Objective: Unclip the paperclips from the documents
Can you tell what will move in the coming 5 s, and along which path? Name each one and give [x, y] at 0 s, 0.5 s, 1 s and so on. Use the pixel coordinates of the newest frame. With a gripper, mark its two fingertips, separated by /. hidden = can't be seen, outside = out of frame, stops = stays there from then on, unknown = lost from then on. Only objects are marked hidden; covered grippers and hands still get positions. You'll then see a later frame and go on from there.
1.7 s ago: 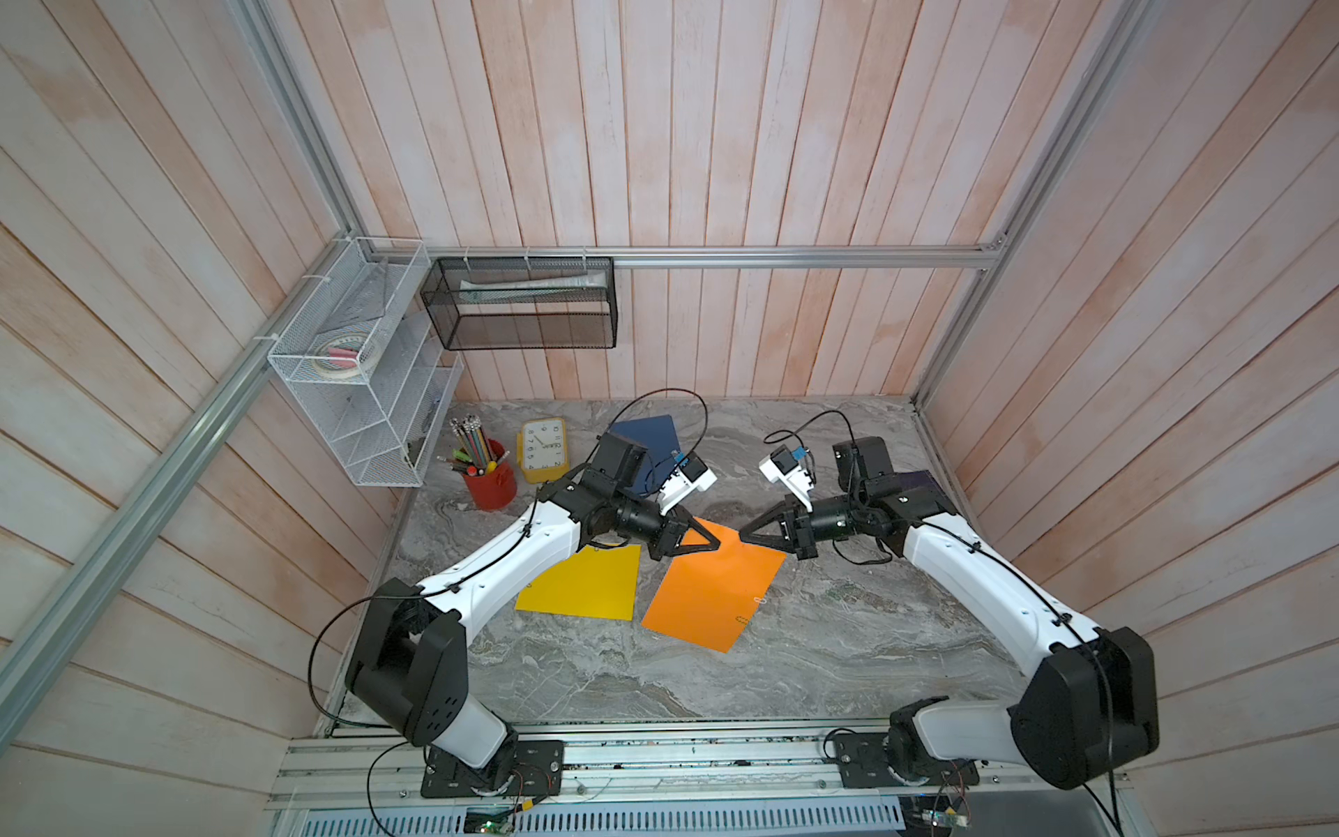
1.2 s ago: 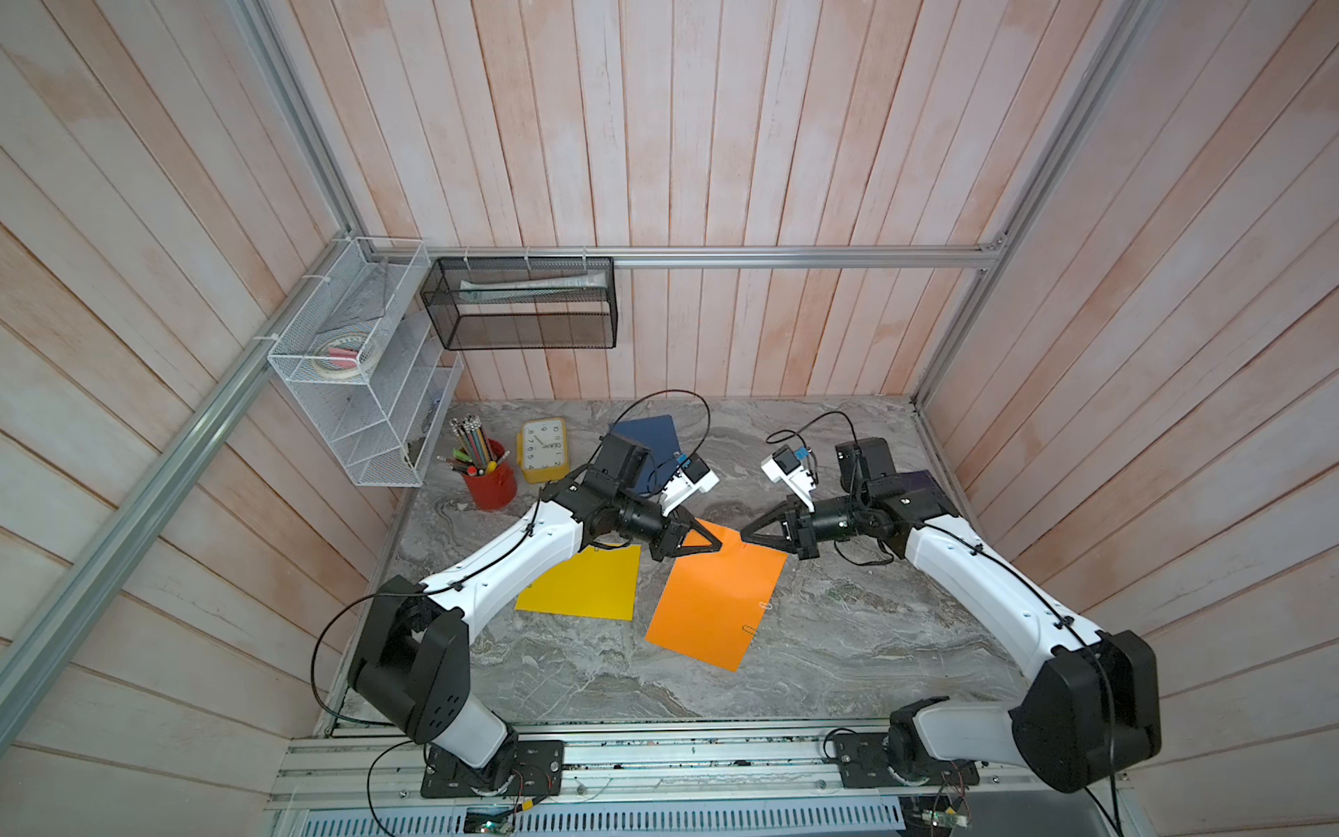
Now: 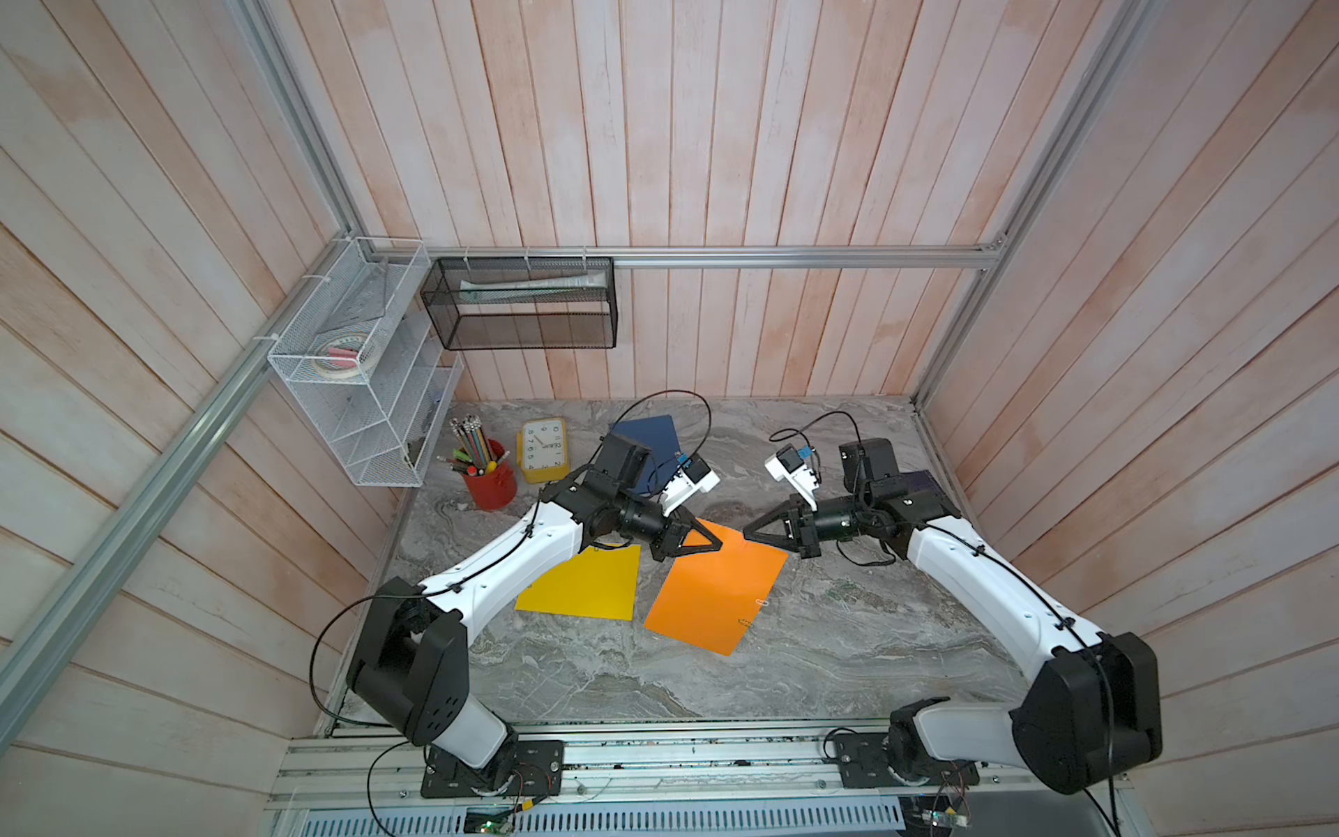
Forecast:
orange paper document: [716, 586] [717, 584] [719, 585] [712, 586] [693, 588] [699, 588] [704, 576] [707, 564] [708, 557] stops
small paperclip: [743, 534] [744, 532] [745, 531] [748, 527] [755, 517] [768, 519] [811, 552] [821, 566] stops
small paperclip: [759, 598] [761, 597] [763, 596] [754, 594] [730, 588] [739, 598] [742, 583] [745, 568] [746, 559] [746, 552] [750, 548]
small paperclip: [745, 621] [746, 620] [748, 619] [738, 616] [711, 609] [722, 617] [727, 603] [732, 589] [733, 580] stops
robot's left gripper: [718, 546]/[719, 547] [720, 545]/[720, 545] [720, 544]/[721, 545] [721, 545]/[721, 545] [713, 558]/[713, 558] [711, 556]/[711, 557] [713, 544]/[714, 545] [717, 530]/[717, 530] [717, 524]/[718, 525] [716, 522]/[716, 522] [714, 510]/[714, 510]
robot's right gripper: [745, 533]/[745, 533] [747, 531]/[747, 530] [748, 529]/[748, 529] [749, 529]/[749, 529] [759, 518]/[759, 517] [772, 518]/[772, 518] [820, 549]/[820, 549] [827, 567]/[828, 568] [827, 570]/[829, 571] [830, 557]/[841, 562] [774, 541]/[787, 533]

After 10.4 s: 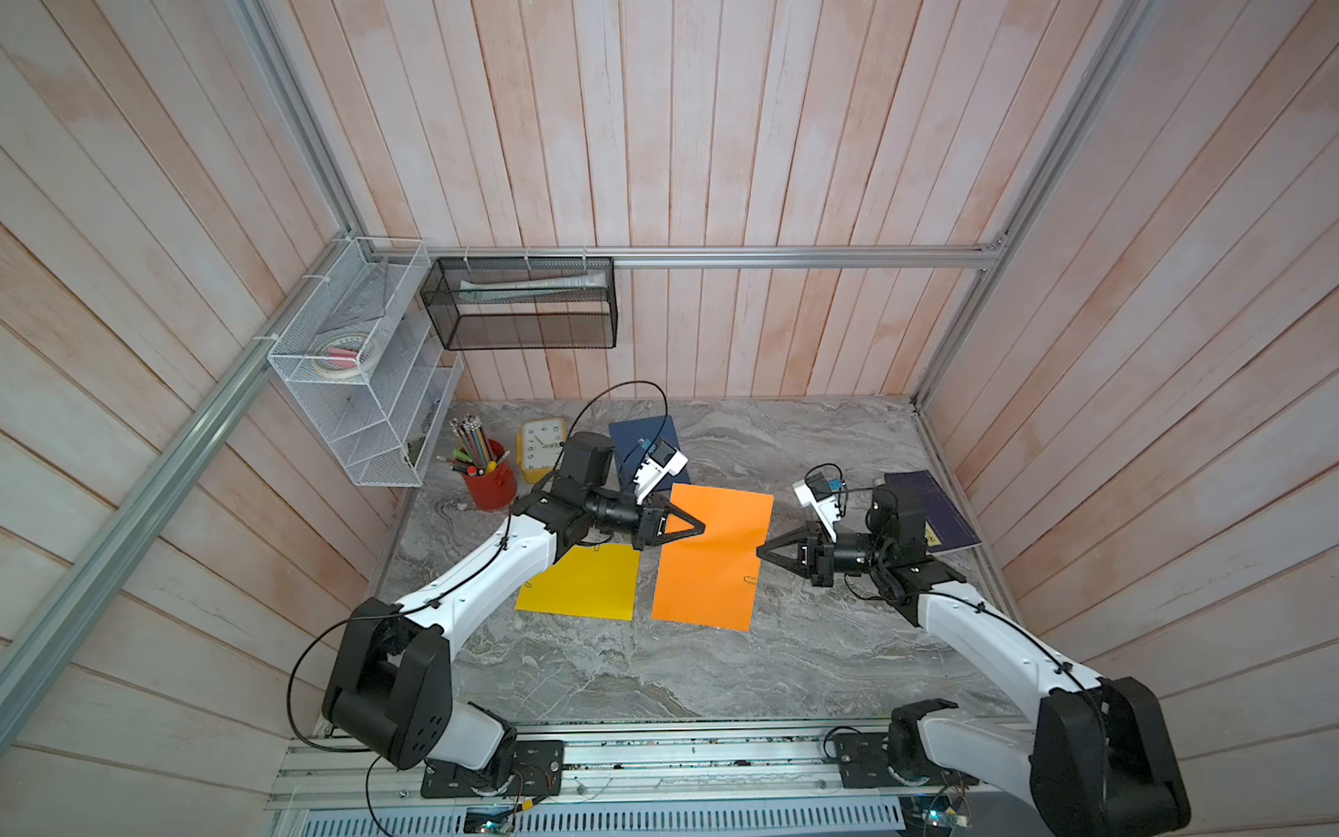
orange paper document: [711, 557] [708, 552] [705, 547] [703, 540] [703, 536] [703, 536] [703, 537] [705, 537] [711, 535] [722, 531] [730, 532]
small paperclip: [753, 550] [759, 547] [764, 544] [780, 542] [805, 557] [813, 574] stops
small paperclip: [749, 580] [744, 574] [739, 568] [736, 559] [736, 553] [736, 554] [736, 556] [738, 556] [744, 552] [756, 544] [759, 539]
robot's left gripper: [702, 528]/[702, 529] [700, 527]/[700, 528] [696, 526]/[697, 526] [696, 520]/[696, 520] [696, 515]/[696, 515] [696, 516]/[696, 516] [696, 517]/[696, 517] [696, 517]/[696, 517] [702, 515]/[702, 515] [718, 512]/[718, 512] [724, 512]/[724, 512]
robot's right gripper: [759, 550]/[759, 550] [758, 551]/[758, 550] [761, 550]/[761, 549] [783, 541]/[783, 541] [812, 556]/[812, 556] [815, 575]/[816, 575] [816, 581]/[824, 584] [806, 563]/[819, 567] [766, 537]/[778, 528] [758, 536]/[765, 522] [758, 536]/[758, 528]

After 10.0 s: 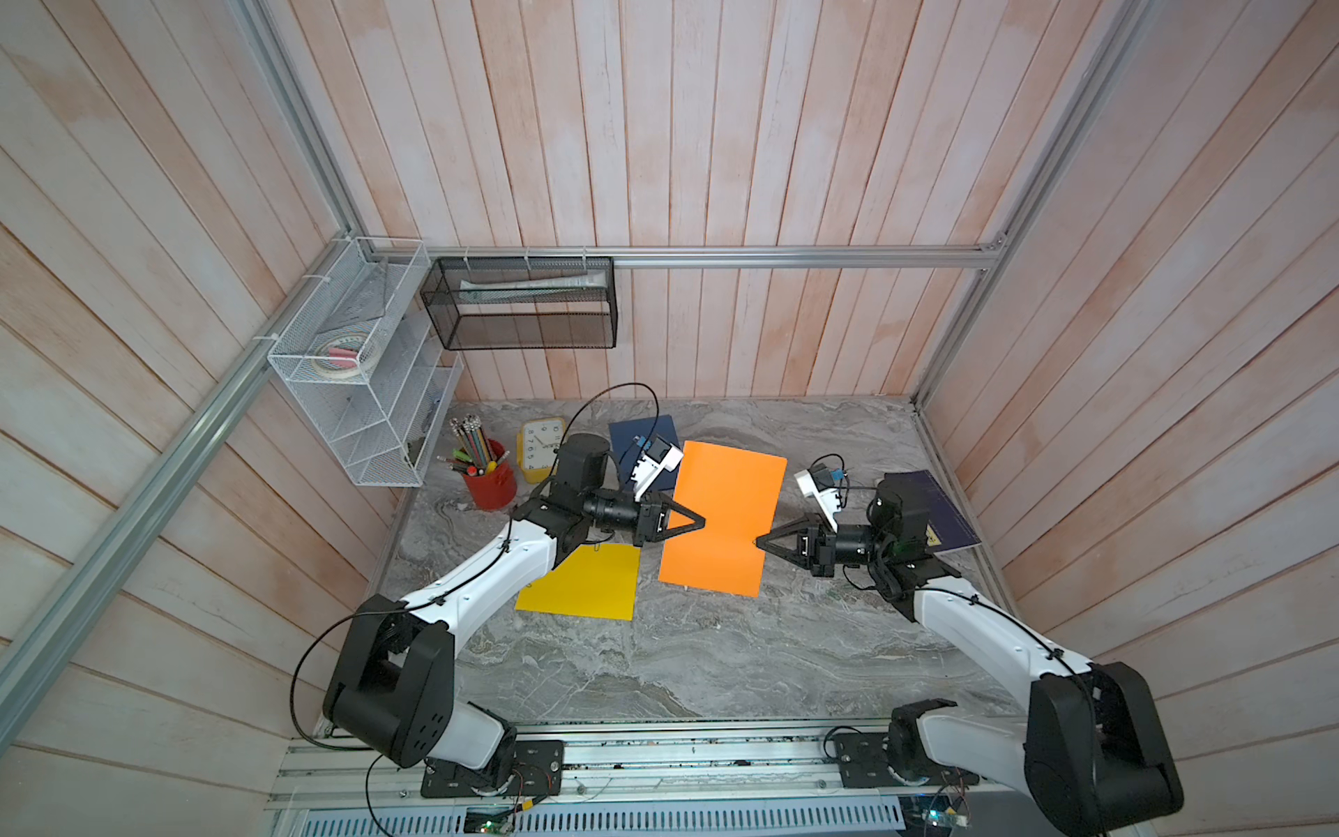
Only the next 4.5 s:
small paperclip: [755, 540] [755, 542] [756, 542] [757, 542] [757, 542] [761, 541] [788, 533] [833, 554] [835, 572] [835, 575]
robot's right gripper: [758, 541]/[758, 540] [758, 542]/[758, 541] [760, 542]/[760, 540] [761, 542]/[760, 541] [761, 543]/[761, 542] [763, 542]/[763, 541] [793, 532]/[793, 531] [837, 556]/[837, 556] [838, 572]/[840, 573] [839, 574]/[845, 579]

